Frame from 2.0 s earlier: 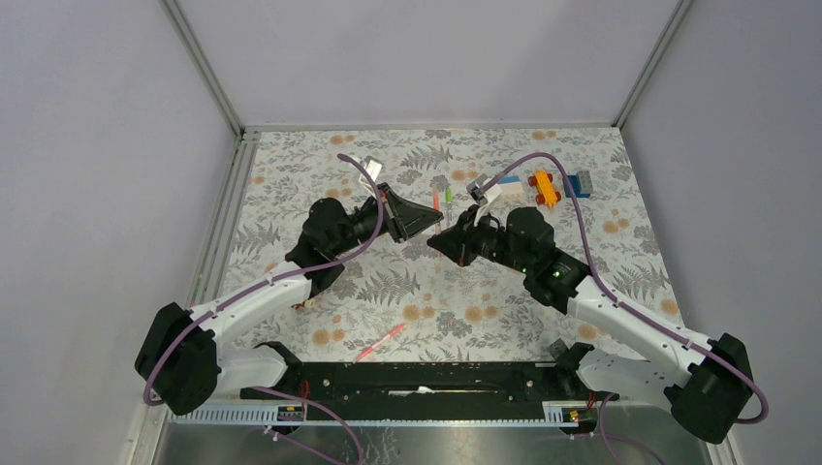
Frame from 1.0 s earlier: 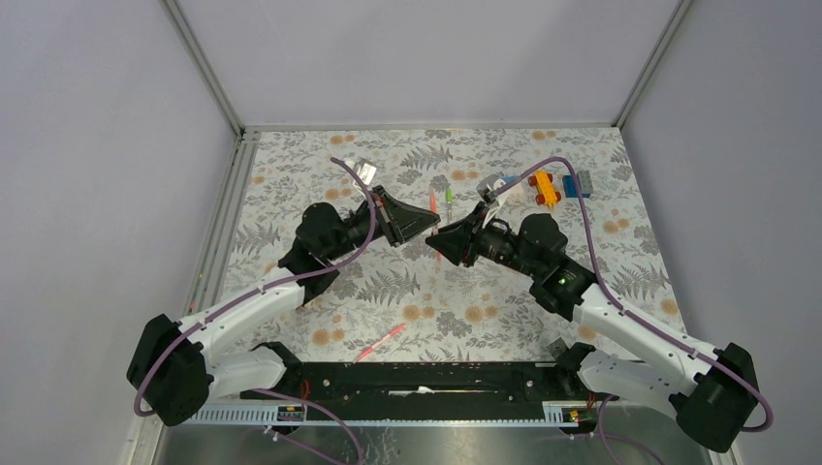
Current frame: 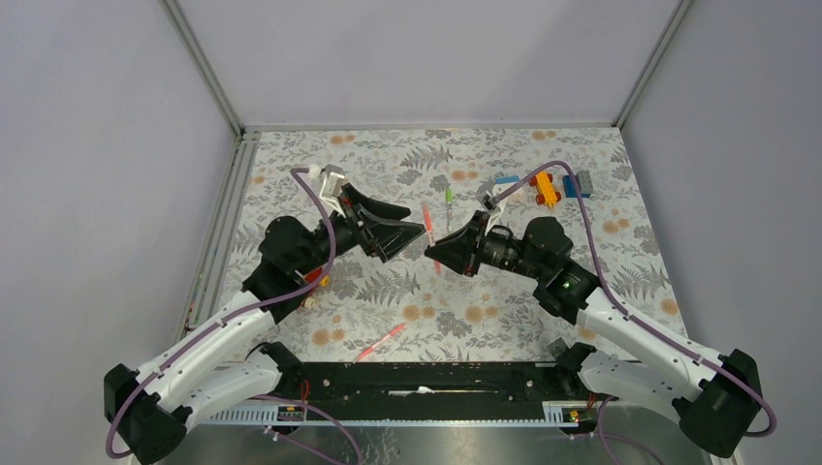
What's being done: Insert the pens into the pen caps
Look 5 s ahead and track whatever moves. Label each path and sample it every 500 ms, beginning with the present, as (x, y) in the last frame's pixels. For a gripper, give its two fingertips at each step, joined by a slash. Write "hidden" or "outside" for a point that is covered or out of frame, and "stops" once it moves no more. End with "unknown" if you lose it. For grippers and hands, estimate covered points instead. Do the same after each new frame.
orange pen: (432, 239) (430, 250) (427, 255) (424, 257) (423, 250) (420, 242) (411, 240) (411, 249) (414, 258) (416, 255) (423, 244)
robot's left gripper: (410, 208)/(423, 224) (420, 207)/(427, 214) (425, 213)/(426, 214) (416, 220)/(418, 220) (415, 218)/(417, 218) (410, 207)/(412, 206) (406, 207)/(407, 207) (407, 210)/(409, 211) (411, 220)/(412, 221) (409, 215)/(410, 215) (412, 213)/(413, 212)
robot's right gripper: (425, 250)/(427, 248) (423, 263)/(424, 260) (422, 264)/(423, 261) (419, 263)/(421, 261) (419, 259)/(421, 258) (415, 245)/(417, 243) (407, 247)/(409, 246) (405, 255)/(406, 253) (408, 265)/(408, 263) (410, 257)/(411, 255) (419, 248)/(422, 247)

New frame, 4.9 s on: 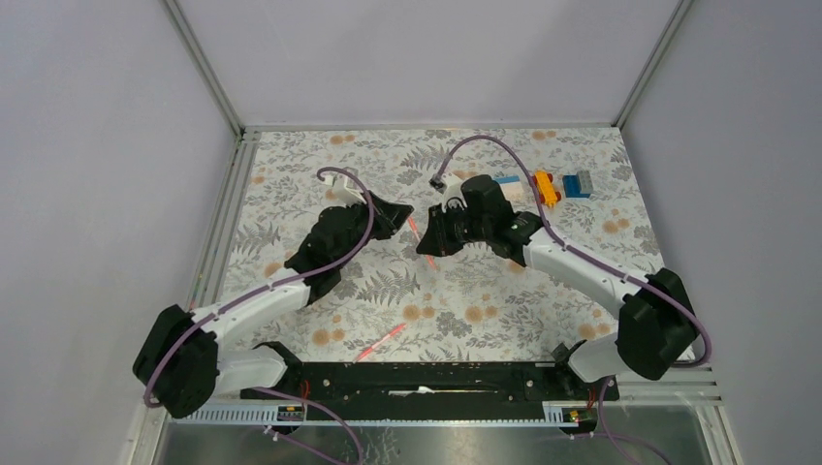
orange pen: (423, 243) (426, 250) (429, 240) (452, 227) (470, 230) (470, 234) (470, 235) (466, 236) (469, 238) (474, 238) (478, 238)
robot's left gripper: (411, 211)/(412, 210) (416, 221)/(417, 221) (413, 237)/(428, 231) (383, 235)/(415, 227) (323, 242)/(360, 237) (296, 252)/(335, 247) (295, 253)/(334, 248) (295, 253)/(334, 248) (315, 254)/(351, 255) (358, 282)/(389, 289) (364, 325)/(398, 333)
robot's right gripper: (418, 247)/(421, 245) (423, 254)/(425, 253) (426, 243)/(429, 243) (451, 226)/(455, 225) (469, 234)/(472, 234) (470, 236)/(473, 236) (469, 237)/(474, 238) (460, 229)/(476, 233) (473, 240)/(501, 245) (488, 250)/(518, 255) (485, 255)/(514, 259)

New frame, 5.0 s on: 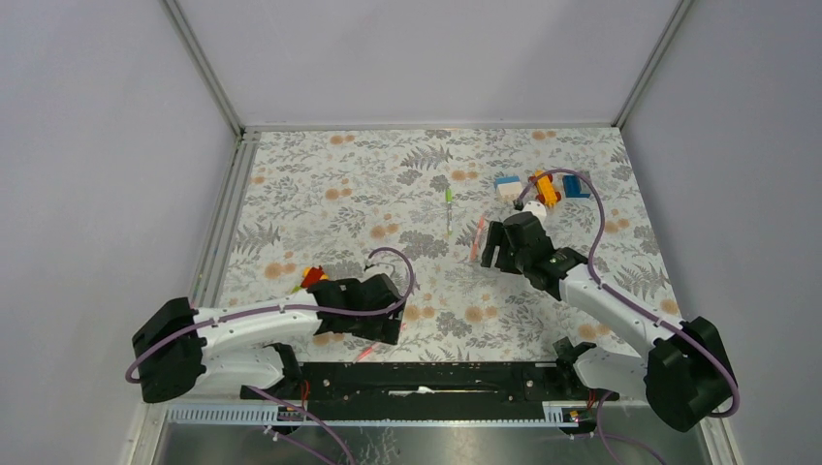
pink pen: (380, 342) (380, 342) (380, 342) (389, 345) (395, 337) (418, 307) (445, 266) (462, 254) (465, 250) (469, 247) (495, 240)
robot's left gripper: (362, 328)/(396, 336) (366, 334)/(391, 339) (381, 337)/(391, 340) (394, 337)/(396, 337) (401, 328)/(403, 328) (418, 298)/(420, 298) (445, 254)/(447, 254) (462, 246)/(463, 246) (466, 242)/(467, 242) (469, 240)/(470, 239) (459, 242)/(471, 242)
robot's right gripper: (484, 255)/(513, 260) (483, 254)/(511, 259) (483, 254)/(511, 258) (485, 253)/(513, 257) (486, 255)/(512, 260) (472, 262)/(493, 263) (460, 271)/(474, 267) (457, 268)/(465, 263) (461, 258)/(466, 256) (461, 256)/(464, 254) (470, 253)/(471, 253)

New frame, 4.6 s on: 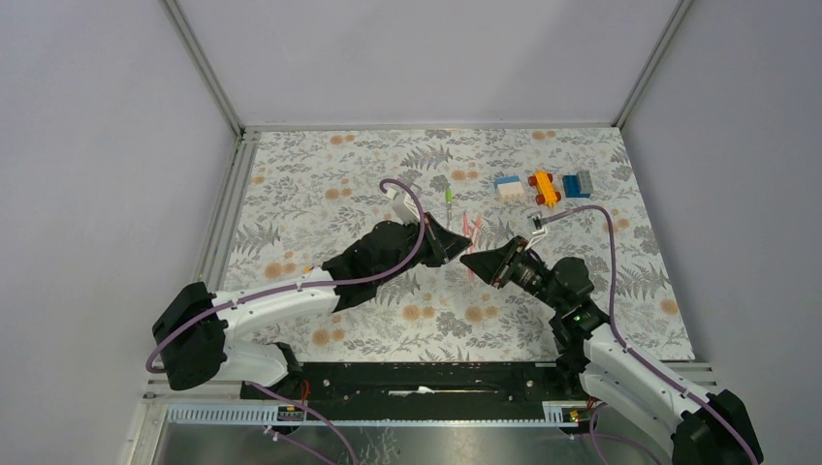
pink pen: (469, 248) (505, 238) (541, 228) (571, 220) stops
robot's left gripper: (468, 240)/(469, 240) (452, 245)/(471, 243) (473, 262)/(496, 263) (497, 274)/(520, 277) (511, 268)/(534, 268) (523, 257)/(545, 256) (515, 259)/(537, 256) (504, 265)/(524, 262) (483, 273)/(504, 271) (464, 273)/(485, 275) (435, 253)/(459, 258)
robot's right gripper: (461, 256)/(463, 255) (481, 248)/(483, 248) (532, 227)/(535, 228) (560, 226)/(563, 227) (564, 228)/(566, 229) stops

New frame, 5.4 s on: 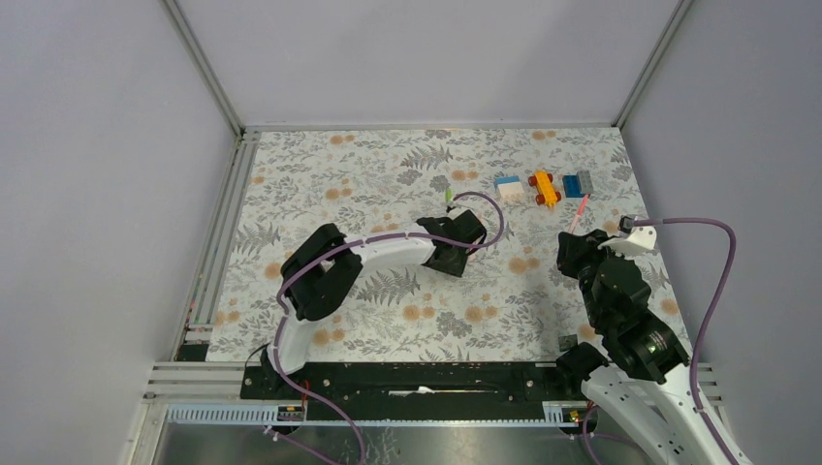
pink pen: (575, 224) (575, 224) (575, 225) (562, 223) (542, 221) (525, 218) (507, 216) (476, 224) (457, 236) (446, 247) (441, 249)
robot's left gripper: (435, 263)/(452, 269) (438, 267)/(448, 270) (444, 269)/(448, 270) (444, 270)/(445, 271) (430, 263)/(431, 263) (423, 235)/(424, 235) (405, 217)/(406, 217) (406, 215)/(406, 215) (406, 202)/(407, 203) (410, 198)/(410, 198) (414, 198)/(414, 198)
robot's right gripper: (563, 233)/(565, 234) (563, 233)/(565, 234) (563, 234)/(565, 235) (550, 234)/(553, 235) (535, 227)/(537, 228) (516, 222)/(518, 223) (498, 220)/(500, 220) (467, 232)/(469, 232) (446, 249)/(447, 247) (442, 256)/(443, 254) (437, 260)/(438, 258)

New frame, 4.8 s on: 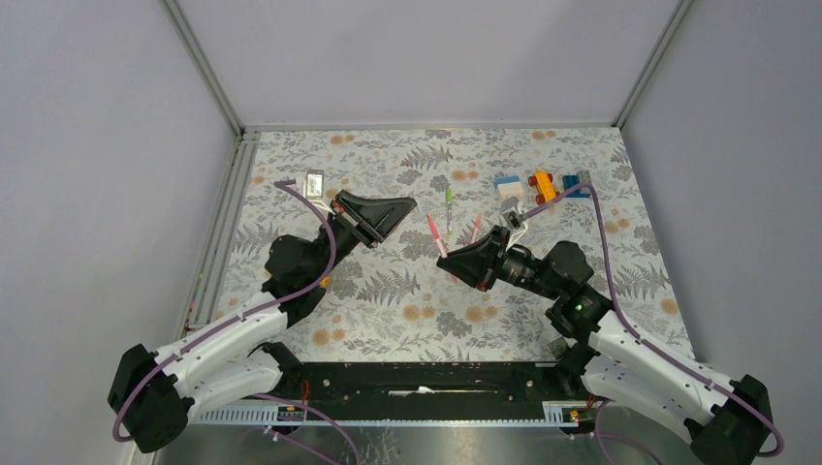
pink pen: (442, 249) (439, 249) (437, 249) (437, 249) (438, 248) (438, 247) (439, 245) (438, 243) (436, 240) (432, 236) (425, 231)
robot's right gripper: (438, 260)/(438, 258) (435, 260)/(436, 258) (433, 261)/(434, 259) (433, 260)/(434, 258) (434, 260)/(435, 258) (435, 258)/(436, 256) (436, 256)/(437, 254) (435, 251)/(436, 250) (432, 247)/(434, 245) (429, 241)/(431, 240) (422, 237)/(424, 235)

